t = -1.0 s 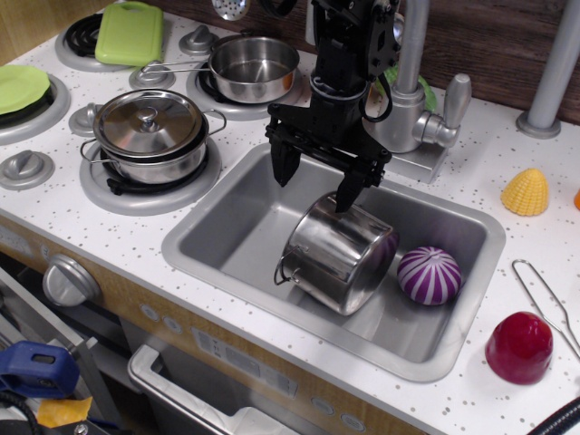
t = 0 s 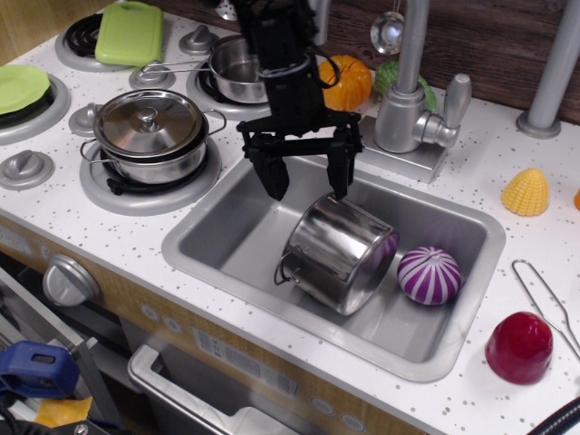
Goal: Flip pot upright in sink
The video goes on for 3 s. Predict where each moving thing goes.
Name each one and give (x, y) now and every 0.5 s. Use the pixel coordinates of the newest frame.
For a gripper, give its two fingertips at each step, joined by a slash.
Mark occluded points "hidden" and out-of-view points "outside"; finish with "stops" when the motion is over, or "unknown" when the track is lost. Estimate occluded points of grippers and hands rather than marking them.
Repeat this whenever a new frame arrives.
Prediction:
tall steel pot: (338, 254) (338, 254) (322, 267) (317, 263) (306, 256) (291, 238) (287, 217)
black robot gripper: (278, 199)/(341, 198) (282, 215)/(338, 205) (295, 230)/(352, 220) (316, 234)/(358, 231) (344, 238)/(355, 240) (337, 229)/(346, 232) (337, 220)/(345, 224)

